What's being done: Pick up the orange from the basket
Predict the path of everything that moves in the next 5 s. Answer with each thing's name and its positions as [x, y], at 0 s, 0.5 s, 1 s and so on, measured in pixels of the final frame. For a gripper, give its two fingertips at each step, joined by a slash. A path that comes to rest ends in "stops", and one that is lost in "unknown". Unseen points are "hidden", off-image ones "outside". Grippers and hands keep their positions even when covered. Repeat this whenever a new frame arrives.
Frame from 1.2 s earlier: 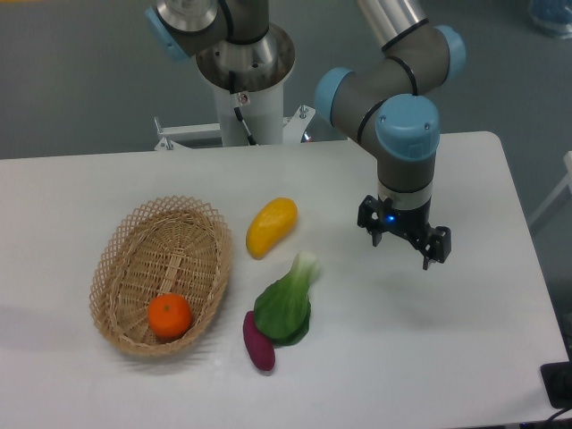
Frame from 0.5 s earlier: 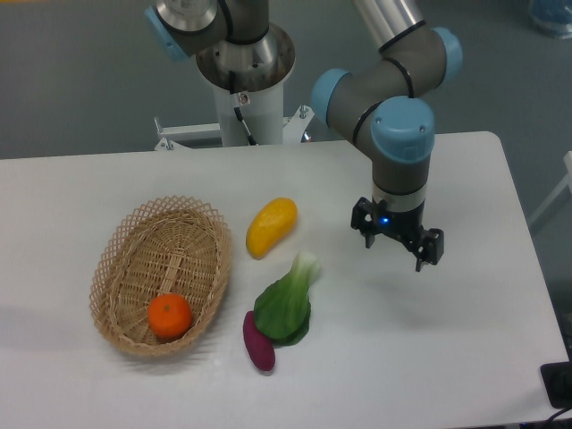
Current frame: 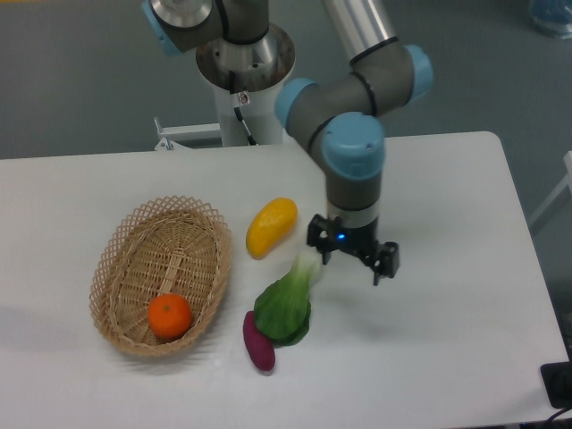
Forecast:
orange: [170, 316] [170, 316] [170, 316] [170, 316] [170, 316] [170, 316] [168, 317] [168, 315] [203, 311] [268, 304] [320, 289]
gripper: [373, 281]/[327, 262] [303, 302]/[256, 284] [220, 313]/[168, 302] [197, 309]/[146, 300] [193, 311]/[143, 305] [194, 315]/[145, 309] [189, 317]/[153, 314] [179, 311]/[146, 307] [220, 312]/[184, 309] [294, 304]/[261, 300] [336, 292]/[304, 284]

